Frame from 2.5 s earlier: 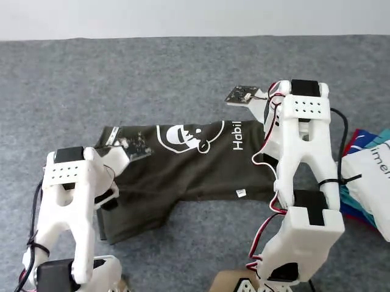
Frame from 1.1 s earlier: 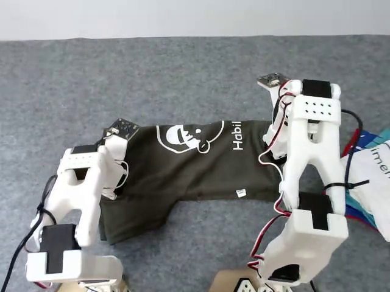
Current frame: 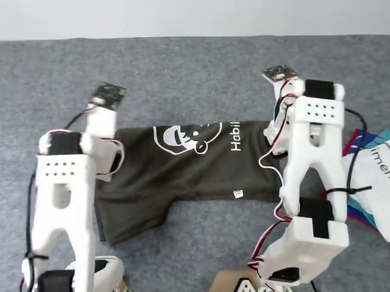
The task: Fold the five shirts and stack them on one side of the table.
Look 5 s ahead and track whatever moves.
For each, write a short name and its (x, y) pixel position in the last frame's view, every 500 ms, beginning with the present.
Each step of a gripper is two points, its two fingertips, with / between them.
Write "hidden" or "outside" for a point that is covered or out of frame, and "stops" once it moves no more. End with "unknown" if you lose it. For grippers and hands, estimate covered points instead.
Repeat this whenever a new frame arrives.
left gripper: (103, 162)/(112, 164) (89, 163)/(99, 164) (89, 163)/(99, 164) (89, 163)/(99, 164) (89, 163)/(99, 164) (89, 163)/(99, 164) (89, 163)/(99, 164) (87, 164)/(97, 165) (46, 174)/(57, 171) (30, 179)/(41, 175) (30, 179)/(41, 175)
right gripper: (277, 148)/(283, 147) (266, 144)/(273, 142) (268, 141)/(274, 139) (274, 145)/(280, 143) (273, 163)/(279, 161) (272, 177)/(279, 175) (273, 181)/(279, 178) (275, 164)/(282, 161) (267, 174)/(273, 172) (270, 183)/(276, 181) (263, 179)/(269, 176)

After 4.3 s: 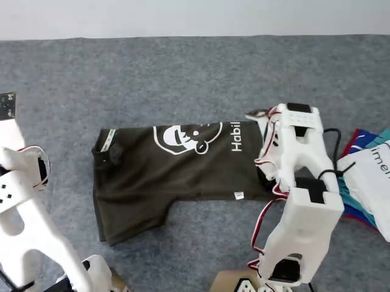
right gripper: (269, 185)/(275, 182) (272, 180)/(278, 178) (242, 179)/(247, 175) (208, 186)/(211, 179) (181, 215)/(183, 207) (165, 229)/(166, 215) (145, 229)/(145, 211) (138, 229)/(137, 210) (132, 228)/(131, 209) (131, 228)/(130, 209) (131, 232)/(130, 213)

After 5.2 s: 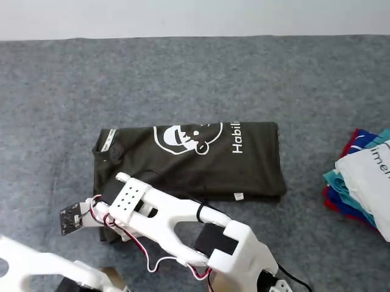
dark olive T-shirt with white print: (180, 170) (180, 170) (181, 169) (183, 167) (189, 162) (190, 161) (190, 161) (190, 161) (191, 160) stops
right gripper: (130, 234)/(129, 215) (127, 231)/(127, 221) (125, 224)/(125, 220) (127, 208)/(127, 204) (137, 181)/(138, 177) (145, 169)/(146, 165) (143, 170)/(145, 167) (136, 185)/(137, 182) (138, 178)/(140, 175) (140, 170)/(142, 167) (139, 167)/(141, 164)

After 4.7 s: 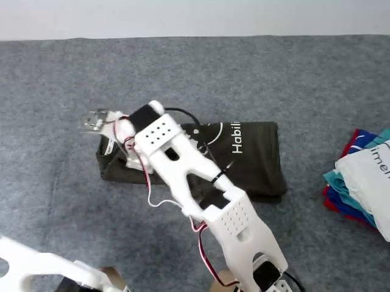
right gripper: (141, 167)/(143, 164) (139, 167)/(140, 164) (136, 166)/(138, 163) (139, 164)/(140, 161) (158, 155)/(160, 152) (168, 147)/(170, 144) (145, 160)/(147, 157) (134, 179)/(136, 176) (136, 178)/(138, 175) (154, 164)/(156, 161) (160, 163)/(164, 158)

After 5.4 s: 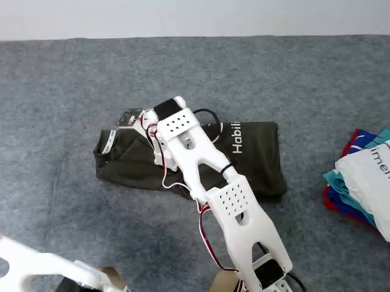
dark olive T-shirt with white print: (191, 161) (191, 161) (191, 161) (191, 161) (191, 161) (191, 161) (195, 160) (199, 160) (219, 161) (215, 160) (186, 158)
left gripper: outside outside (0, 224)/(5, 217) (2, 223)/(7, 216) (3, 222)/(10, 215) (5, 221)/(12, 214) stops
right gripper: (167, 170)/(172, 162) (178, 158)/(186, 148) (208, 142)/(219, 135) (223, 150)/(236, 144) (239, 158)/(252, 153) (255, 165)/(269, 162) (265, 160)/(275, 158) (276, 155)/(282, 154) (299, 156)/(302, 155) (274, 140)/(277, 139) (204, 141)/(208, 138)

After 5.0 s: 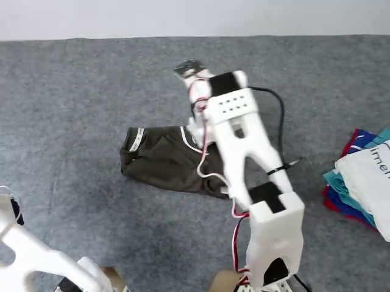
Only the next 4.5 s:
dark olive T-shirt with white print: (186, 158) (179, 157) (175, 157) stops
right gripper: (204, 141)/(208, 138) (172, 142)/(176, 139) (154, 144)/(157, 141) (146, 146)/(151, 141) (138, 149)/(147, 140) (152, 150)/(161, 140) (164, 169)/(172, 159) (142, 180)/(148, 169) (149, 157)/(156, 146) (147, 173)/(154, 161)

